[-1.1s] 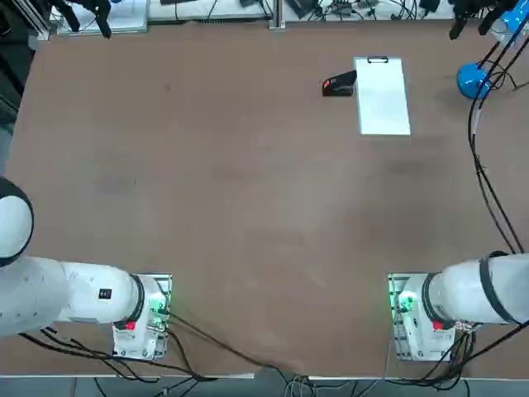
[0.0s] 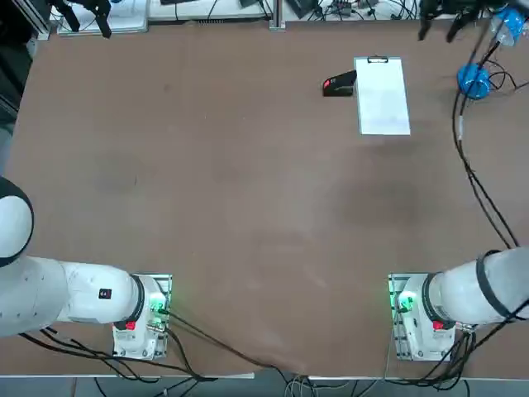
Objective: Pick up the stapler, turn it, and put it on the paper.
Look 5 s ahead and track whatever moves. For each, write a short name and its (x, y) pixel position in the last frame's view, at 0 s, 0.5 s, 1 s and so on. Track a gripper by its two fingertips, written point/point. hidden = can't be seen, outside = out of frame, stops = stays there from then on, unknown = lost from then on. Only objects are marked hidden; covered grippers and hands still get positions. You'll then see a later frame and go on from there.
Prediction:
black stapler with red tip: (340, 84) (340, 84) (340, 84) (340, 84) (340, 84) (340, 84) (340, 84) (340, 84) (340, 83) (340, 75) (351, 69)
right gripper: (421, 40)/(449, 41) (373, 50)/(396, 61) (345, 53)/(360, 70) (343, 55)/(351, 76) (342, 65)/(349, 84) (341, 70)/(348, 88) (342, 74)/(348, 88) (343, 77)/(347, 89) (344, 77)/(347, 87) (342, 69)/(348, 78) (349, 63)/(356, 69)

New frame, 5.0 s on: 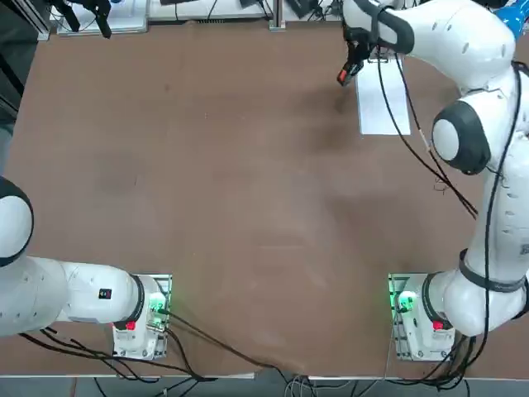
black stapler with red tip: (351, 69) (367, 76) (382, 83) stops
right gripper: (349, 63)/(356, 69) (363, 69)/(372, 74) (377, 76)/(388, 79) (381, 80)/(392, 83) (379, 82)/(390, 85) (377, 83)/(388, 85) (376, 83)/(388, 85) (376, 82)/(388, 85) (375, 78)/(390, 83) (374, 71)/(394, 78) (384, 53)/(405, 56)

